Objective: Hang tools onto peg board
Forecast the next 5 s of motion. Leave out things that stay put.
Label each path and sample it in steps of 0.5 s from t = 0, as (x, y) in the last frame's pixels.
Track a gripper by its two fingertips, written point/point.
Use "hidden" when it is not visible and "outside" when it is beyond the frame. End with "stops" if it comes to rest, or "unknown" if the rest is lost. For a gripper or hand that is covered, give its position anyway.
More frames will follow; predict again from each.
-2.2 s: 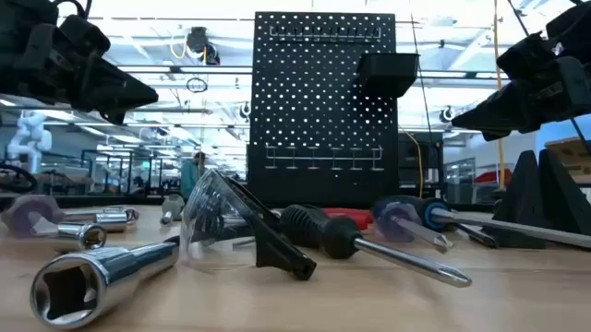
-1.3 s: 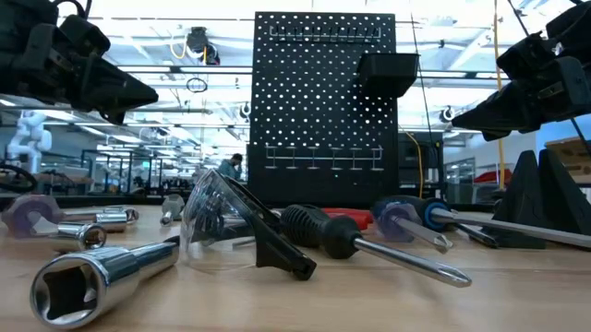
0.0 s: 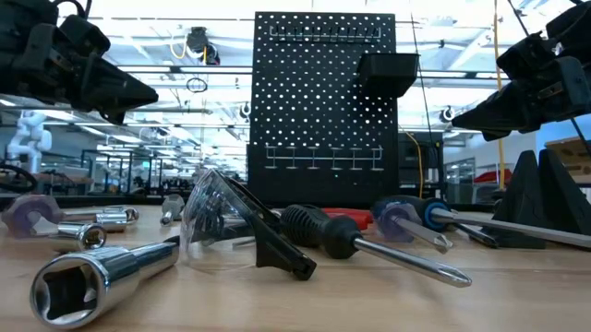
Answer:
robot's left gripper: (159, 100)/(156, 97) (159, 100)/(156, 97) (159, 100)/(156, 97) (159, 100)/(156, 97) (162, 54)/(159, 50) (170, 29)/(168, 25) (187, 23)/(185, 19) (194, 67)/(191, 63) (225, 65)/(216, 51) (257, 29)/(243, 13) (345, 80)/(337, 79)
robot's right gripper: (451, 124)/(451, 124) (451, 124)/(451, 124) (451, 124)/(451, 124) (451, 124)/(451, 124) (443, 82)/(443, 82) (440, 22)/(440, 22) outside (379, 40)/(373, 51) (359, 71)/(362, 94) (388, 103)/(393, 118) (456, 125)/(466, 130)

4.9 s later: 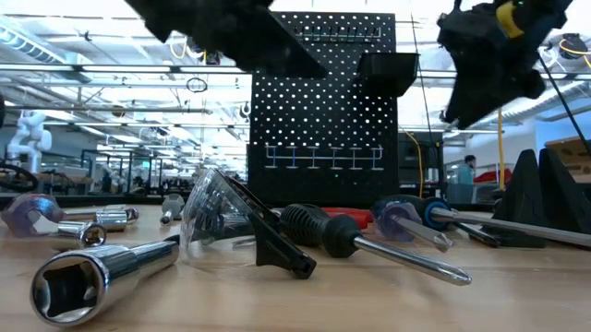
blue and black screwdriver: (462, 219) (462, 219) (462, 219) (436, 216) (427, 215) (417, 214) (408, 213) (408, 213) (408, 213) (408, 213) (397, 213)
translucent blue-handled screwdriver: (408, 226) (408, 226) (408, 226) (408, 226) (399, 225) (389, 224) (380, 223) (380, 223) (380, 223) (380, 223) (348, 219)
black Phillips screwdriver: (360, 242) (360, 242) (360, 242) (360, 242) (358, 242) (355, 242) (353, 242) (353, 242) (353, 242) (353, 242) (297, 234)
safety glasses: (242, 224) (242, 224) (242, 224) (242, 224) (242, 224) (242, 224) (242, 224) (242, 224) (242, 224) (242, 224) (213, 220)
robot's left gripper: (328, 74)/(320, 71) (402, 125)/(393, 132) (425, 158)/(406, 167) (424, 192)/(402, 203) (388, 175)/(369, 183) (397, 154)/(415, 146) (390, 157)/(415, 151) (388, 180)/(413, 174) (382, 179)/(408, 174) (380, 182)/(424, 171) (384, 220)/(433, 212)
robot's right gripper: (448, 123)/(459, 129) (463, 124)/(471, 128) (477, 124)/(485, 127) (485, 124)/(493, 128) (483, 124)/(491, 127) (493, 124)/(501, 128) (510, 121)/(518, 126) (526, 117)/(532, 124) (545, 124)/(550, 129) (548, 127)/(551, 131) (553, 127)/(555, 130)

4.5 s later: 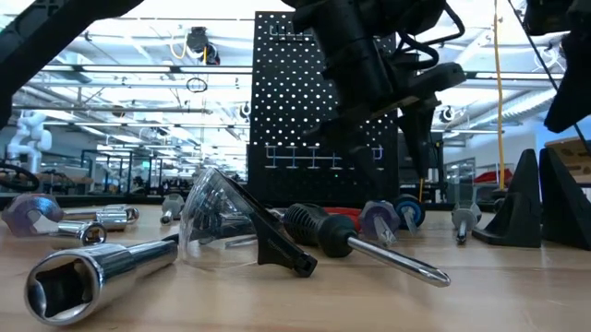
blue and black screwdriver: (408, 213) (397, 213) (386, 214) (388, 140) (358, 3) (343, 2) (327, 2) (329, 3) (358, 6) (368, 6) (368, 9)
translucent blue-handled screwdriver: (380, 223) (348, 219) (317, 215) (279, 215) stops
black Phillips screwdriver: (353, 242) (297, 234) (242, 227) (192, 226) stops
safety glasses: (242, 224) (213, 220) (185, 216) (129, 211) stops
chrome socket: (78, 236) (78, 236) (78, 236) (39, 234) (35, 235) (33, 236) stops
translucent purple-handled screwdriver: (48, 217) (48, 217) (48, 217) (18, 214) stops
red-handled tool: (319, 220) (313, 219) (307, 219) (294, 218) stops
robot's left gripper: (380, 182)/(424, 171) (384, 220)/(433, 212) (393, 236)/(413, 236) (406, 135)/(423, 130) outside outside outside outside outside outside outside
robot's right gripper: (548, 127)/(551, 131) (553, 127)/(555, 130) (552, 128)/(553, 130) (556, 131)/(556, 130) (561, 132)/(560, 131) (550, 94)/(545, 99) (526, 28)/(520, 43) (493, 26)/(493, 40) (478, 38)/(482, 49) (480, 41)/(483, 51) (475, 40)/(479, 50)

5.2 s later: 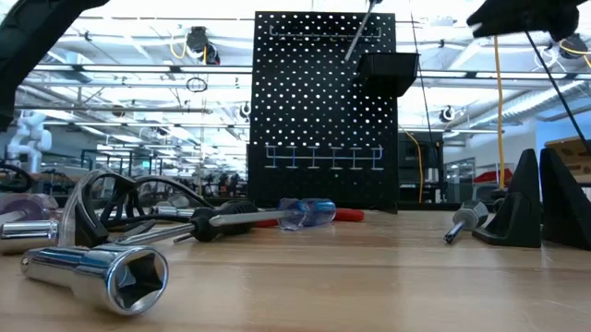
blue and black screwdriver: (368, 12) (368, 10) (369, 17) (370, 23) (370, 27) (369, 30) (367, 31) (362, 34) stops
robot's left gripper: outside outside outside (377, 1)/outside (375, 3)/(383, 2) (374, 13)/(383, 12) (371, 17)/(383, 15) (365, 18)/(378, 18) (363, 16)/(379, 17) (351, 14)/(374, 17) (348, 17)/(369, 24)
robot's right gripper: (466, 21)/(472, 32) (464, 7)/(470, 20) (465, 10)/(470, 22) (465, 11)/(470, 22) (465, 11)/(470, 22) (465, 11)/(470, 22) (465, 12)/(470, 23) stops

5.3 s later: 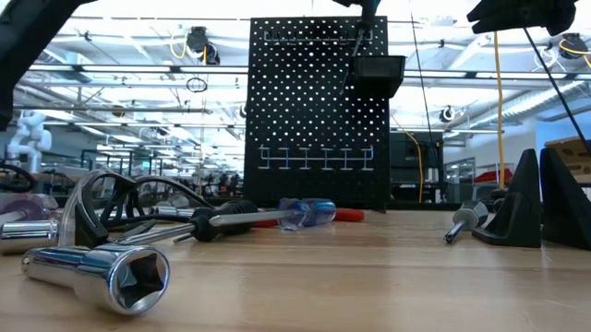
robot's left gripper: outside/(369, 5) outside outside (193, 43)/(201, 20) outside (243, 14)/outside (224, 63)/(227, 35) (196, 47)/(193, 12) (186, 99)/(195, 72) (206, 79)/(204, 51) (216, 85)/(211, 55)
robot's right gripper: (467, 18)/(472, 29) (470, 28)/(474, 37) (472, 28)/(475, 39) outside/(430, 7) (376, 2)/(381, 19) (396, 95)/(409, 104) (315, 62)/(322, 79) (323, 78)/(331, 91) (323, 86)/(332, 98) (325, 90)/(335, 104) (424, 154)/(437, 158)

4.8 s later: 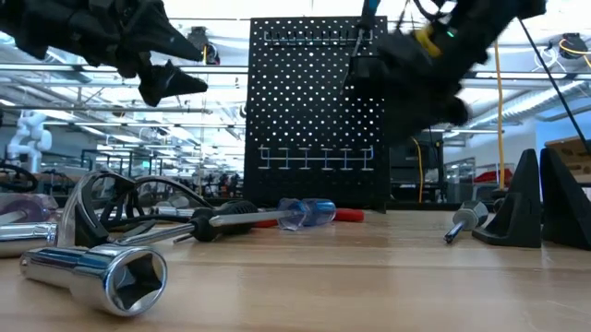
black Phillips screwdriver: (192, 226) (192, 226) (192, 226) (192, 226) (192, 226) (192, 226) (191, 226) (190, 226) (184, 225) (178, 223) (162, 214)
safety glasses: (129, 211) (129, 211) (129, 211) (129, 211) (129, 211) (129, 211) (129, 211) (129, 211) (128, 211) (124, 211) (109, 210)
red-handled tool: (294, 218) (294, 218) (294, 218) (294, 218) (294, 218) (294, 218) (294, 218) (295, 218) (292, 218) (286, 218) (265, 218)
robot's left gripper: (209, 87)/(203, 58) (221, 97)/(217, 69) (220, 86)/(212, 55) (215, 115)/(217, 84) (203, 159)/(225, 146) (267, 164)/(286, 145) (292, 195)/(320, 187) (292, 219)/(319, 221) (291, 213)/(315, 220) (298, 206)/(317, 212) (300, 236)/(310, 240)
robot's right gripper: (379, 141)/(391, 148) (461, 144)/(475, 147) (397, 117)/(408, 130) (349, 131)/(360, 141) (350, 133)/(360, 142) (374, 147)/(382, 157) (393, 142)/(402, 150) (393, 142)/(402, 150) stops

